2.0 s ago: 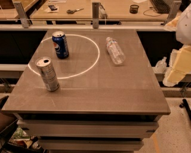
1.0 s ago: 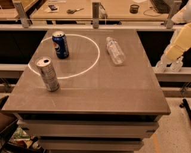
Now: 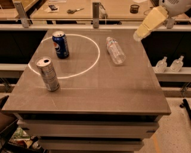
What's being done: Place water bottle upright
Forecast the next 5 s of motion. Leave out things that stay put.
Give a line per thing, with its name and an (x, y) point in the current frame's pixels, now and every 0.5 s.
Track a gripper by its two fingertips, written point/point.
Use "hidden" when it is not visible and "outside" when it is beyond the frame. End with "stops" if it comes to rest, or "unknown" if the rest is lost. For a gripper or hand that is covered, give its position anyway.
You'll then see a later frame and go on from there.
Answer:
robot gripper: (136, 38)/(174, 20) (126, 35)/(170, 21) (121, 34)/(167, 24) (116, 34)/(162, 26) (109, 36)/(153, 28) (103, 39)/(145, 32) (101, 46)/(141, 41) (98, 46)/(137, 40) (97, 46)/(135, 40) (98, 48)/(133, 43) (101, 49)/(130, 46)

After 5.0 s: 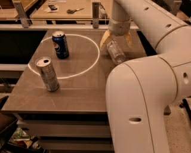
clear plastic water bottle: (115, 51) (114, 50) (112, 49) (112, 49) (111, 48) (116, 46) (124, 43) (129, 35) (134, 25) (134, 18) (132, 16)
robot gripper: (101, 49)/(130, 46) (106, 52)/(122, 49) (105, 51)/(119, 48) (104, 51)/(118, 47) (104, 50)/(118, 47) (109, 47)/(123, 44) (117, 43)/(131, 40) (122, 36)/(134, 33) (126, 27)/(136, 24) (126, 21)/(136, 17) (125, 19)/(134, 13)

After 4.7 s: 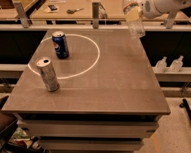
clear plastic water bottle: (133, 16) (131, 15) (128, 16) (124, 18) (121, 20) (120, 24) (120, 29) (120, 31) stops
robot gripper: (126, 19)/(136, 14) (124, 19)/(133, 13) (121, 20)/(129, 14) (118, 23)/(126, 16) (116, 26)/(124, 19) (115, 30)/(123, 22) (115, 34)/(123, 26) (115, 36)/(123, 29) (116, 36)/(123, 29) (116, 36)/(123, 29) (115, 37)/(124, 29)

